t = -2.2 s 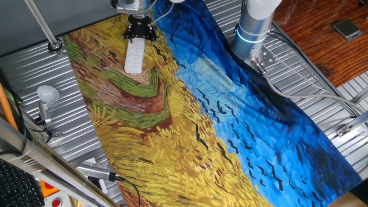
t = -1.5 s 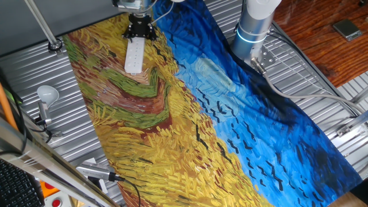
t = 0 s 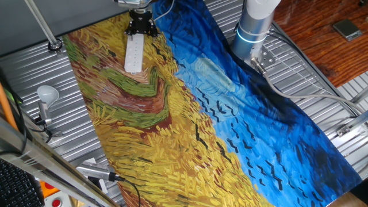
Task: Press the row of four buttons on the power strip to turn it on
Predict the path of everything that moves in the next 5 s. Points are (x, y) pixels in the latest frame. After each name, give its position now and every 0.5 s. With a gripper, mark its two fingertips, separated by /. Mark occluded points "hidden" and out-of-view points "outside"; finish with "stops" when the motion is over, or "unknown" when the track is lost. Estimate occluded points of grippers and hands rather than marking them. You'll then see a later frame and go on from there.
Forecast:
black two-finger gripper: (132, 39)/(155, 38) (134, 37)/(156, 36) (135, 36)/(157, 35) (133, 38)/(155, 37) (126, 45)/(149, 45) (127, 48)/(150, 47) (129, 49)/(152, 47) stops

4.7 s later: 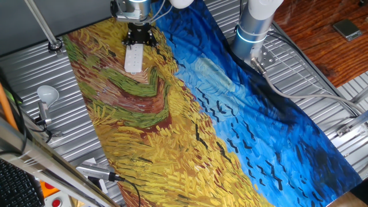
black two-finger gripper: (131, 49)/(154, 48) (131, 49)/(154, 48) (131, 49)/(154, 48) (130, 47)/(153, 47) (130, 45)/(153, 44) (129, 43)/(153, 42) (129, 46)/(152, 45) (128, 56)/(150, 56) stops

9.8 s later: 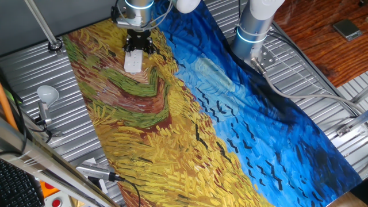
black two-finger gripper: (131, 56)/(151, 55) (130, 55)/(151, 54) (130, 54)/(151, 53) (129, 55)/(150, 53) (128, 59)/(149, 58) (127, 64)/(148, 63) stops

